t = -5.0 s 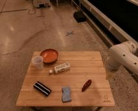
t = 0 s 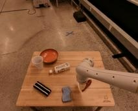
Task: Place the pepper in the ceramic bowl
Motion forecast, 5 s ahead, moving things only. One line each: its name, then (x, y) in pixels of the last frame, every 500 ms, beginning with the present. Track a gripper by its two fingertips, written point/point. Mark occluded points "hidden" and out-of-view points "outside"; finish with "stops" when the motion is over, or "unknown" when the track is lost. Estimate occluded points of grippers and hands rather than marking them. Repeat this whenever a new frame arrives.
dark red pepper: (87, 85) (87, 85) (84, 83) (81, 80) (77, 76) (74, 73) (70, 70) (67, 67) (64, 63) (60, 60) (57, 57)
robot's right gripper: (80, 89)/(75, 78) (78, 88)/(72, 77) (83, 89)/(77, 79) (86, 89)/(80, 78) (86, 87)/(81, 80) (84, 83)/(81, 80) (77, 74)/(77, 73) (68, 68)/(68, 67) (62, 63)/(61, 62) (60, 61)/(58, 59) (56, 59)/(52, 56)

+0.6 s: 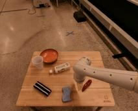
dark red pepper: (87, 85) (83, 82) (80, 79) (76, 76) (73, 72) (70, 69) (66, 66) (63, 63) (59, 60) (57, 57) (56, 55)
robot's right gripper: (79, 89)/(74, 78) (84, 89)/(79, 79) (86, 89)/(80, 78) (86, 87)/(82, 81) (82, 80)/(81, 78) (77, 73)/(76, 72) (67, 67)/(67, 66) (60, 62)/(60, 61) (59, 60)/(56, 58) (56, 59)/(51, 55) (53, 56)/(50, 53)

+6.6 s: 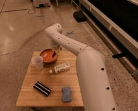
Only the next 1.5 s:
dark red pepper: (57, 52) (55, 51) (53, 49) (53, 49)
robot's right gripper: (54, 53)/(54, 53) (53, 51)/(52, 50) (52, 51)/(49, 49) (54, 52)/(47, 46)

